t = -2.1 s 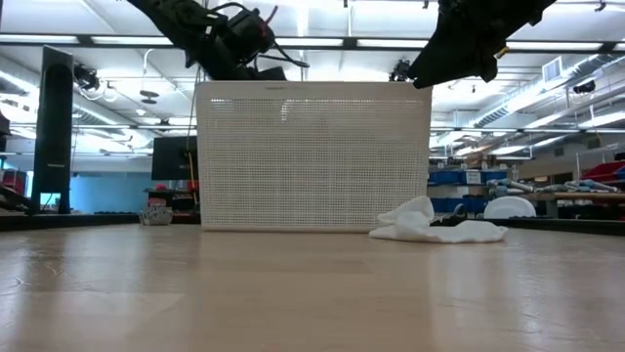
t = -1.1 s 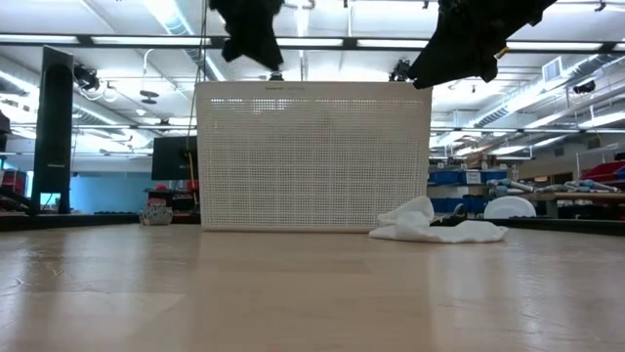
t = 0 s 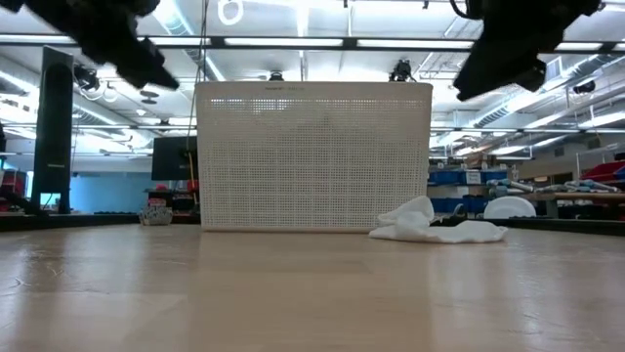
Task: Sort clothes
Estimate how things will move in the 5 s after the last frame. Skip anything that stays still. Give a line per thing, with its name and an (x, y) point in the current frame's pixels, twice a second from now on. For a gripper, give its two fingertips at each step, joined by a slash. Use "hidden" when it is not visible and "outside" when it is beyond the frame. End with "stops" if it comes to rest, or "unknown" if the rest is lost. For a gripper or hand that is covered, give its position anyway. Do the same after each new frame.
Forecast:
white sock: (434, 224) (434, 225) (422, 226) (391, 214) (360, 142) (330, 62) (322, 70) (330, 111) (333, 114) (334, 105) (335, 112)
robot's left gripper: (180, 81)/(173, 74) (169, 105)/(162, 99) (164, 123)/(156, 117) (164, 126)/(158, 121) (172, 119)/(163, 115) (174, 143)/(166, 140) (176, 138)/(168, 135) (164, 118)/(156, 113) (158, 110)/(147, 103) (149, 82)/(137, 74) (153, 83)/(142, 76)
robot's right gripper: (455, 88)/(459, 99) (452, 184)/(461, 185) (395, 240)/(412, 233) (357, 220)/(358, 220) (338, 88)/(339, 88) outside (312, 36)/(312, 36) (321, 72)/(325, 74) (327, 82)/(337, 88) (331, 63)/(345, 72) (340, 66)/(353, 74)

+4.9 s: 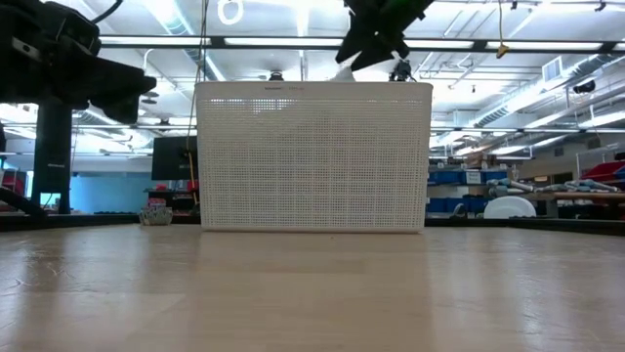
white sock: hidden hidden hidden hidden hidden hidden hidden hidden (544, 156) (424, 65) (373, 26)
robot's right gripper: (337, 62)/(350, 70) (367, 67)/(380, 76) (429, 39)/(442, 47) (533, 106)/(551, 112) outside outside outside outside (580, 158)/(580, 158) (422, 33)/(422, 33) outside

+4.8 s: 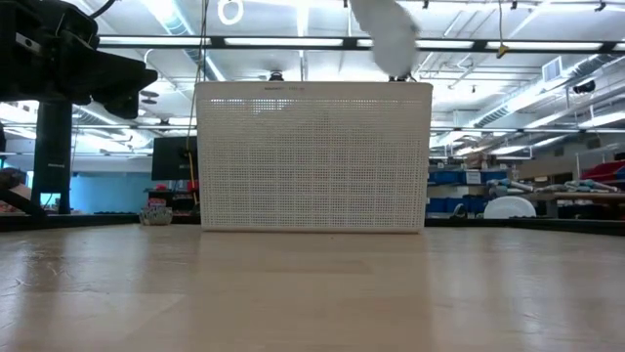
white sock: (384, 20) (357, 35) (338, 90) hidden hidden hidden hidden hidden hidden hidden hidden
robot's right gripper: outside (354, 10)/(354, 10) (337, 68)/(337, 68) (332, 139)/(332, 140) (331, 145)/(333, 146) (330, 109)/(340, 116) (348, 73)/(356, 82) (380, 75)/(384, 85) (406, 59)/(404, 73) (446, 22)/(438, 41) (476, 94)/(464, 113)

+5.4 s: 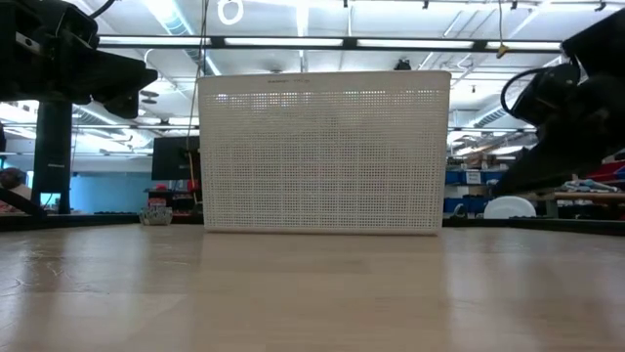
robot's right gripper: (501, 181)/(491, 192) (497, 164)/(487, 174) (503, 140)/(492, 151) (507, 106)/(493, 118) (512, 115)/(496, 126) (512, 116)/(494, 121) (510, 108)/(492, 113) stops

